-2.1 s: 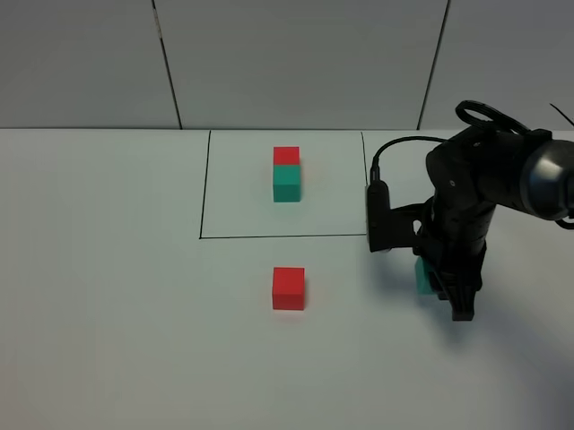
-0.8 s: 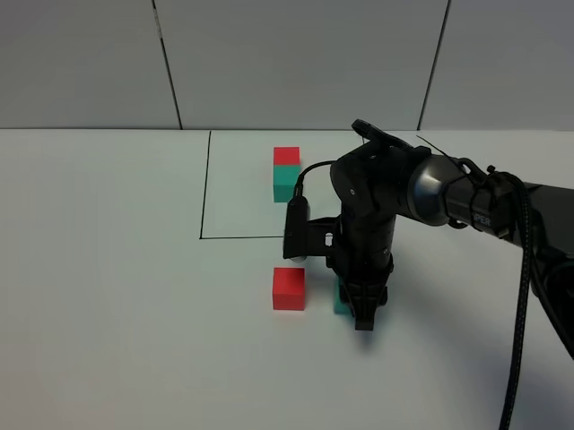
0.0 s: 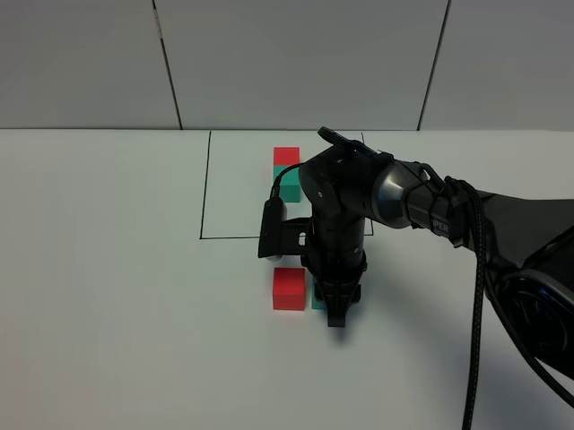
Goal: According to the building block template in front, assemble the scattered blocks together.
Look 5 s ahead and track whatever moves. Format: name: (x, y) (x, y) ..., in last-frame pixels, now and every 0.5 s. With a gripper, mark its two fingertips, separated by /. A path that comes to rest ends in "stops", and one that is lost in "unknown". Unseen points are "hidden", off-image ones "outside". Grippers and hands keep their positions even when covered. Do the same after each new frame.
black robot gripper: (334, 307)/(332, 279) (330, 308)/(329, 281) (327, 309)/(326, 282) (326, 315)/(325, 280) (322, 321)/(324, 269) (331, 296)/(334, 245) (349, 257)/(352, 209) (331, 253)/(339, 205) (300, 285)/(308, 234) (298, 302)/(305, 251) (299, 314)/(306, 262)

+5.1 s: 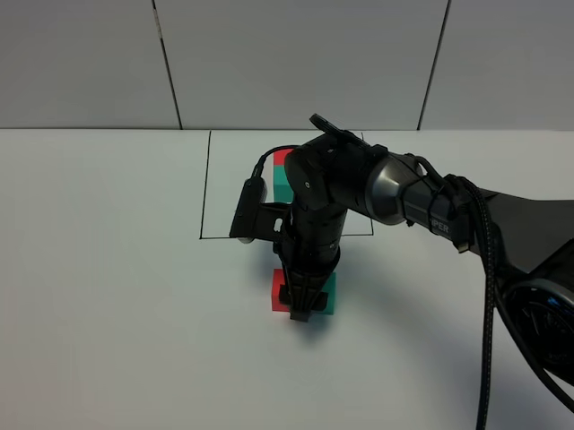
teal cube: (319, 292) (319, 292) (319, 292) (319, 292) (317, 297) (320, 309) (311, 314) (305, 312) (300, 309) (296, 306) (296, 306)
red cube: (288, 290) (288, 290) (288, 290) (288, 290) (286, 291) hidden hidden (304, 286) hidden hidden hidden
black robot gripper: (300, 315)/(307, 263) (298, 315)/(306, 263) (300, 329)/(308, 277) (295, 326)/(304, 273) (296, 314)/(302, 286) (292, 318)/(315, 295) (287, 313)/(322, 301) (284, 308)/(322, 306) (280, 304)/(318, 304) (276, 300)/(315, 302) (275, 300)/(315, 302)

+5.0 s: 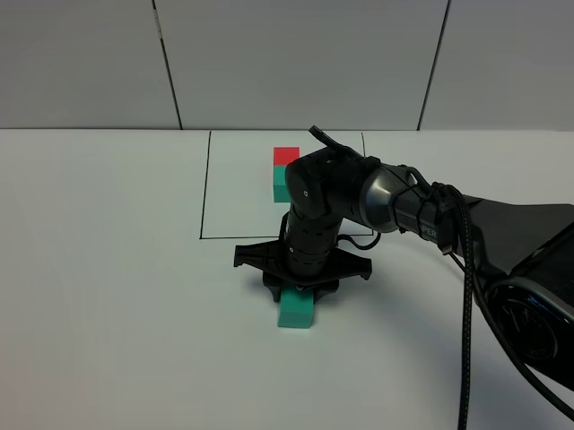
black robot gripper: (276, 300)/(315, 302) (265, 302)/(313, 305) (265, 300)/(316, 302) (262, 289)/(313, 292) (269, 261)/(321, 265) (316, 241)/(367, 243) (392, 204)/(443, 207) (437, 201)/(490, 204) (466, 199)/(520, 203) (495, 202)/(548, 209) (526, 241)/(572, 249)

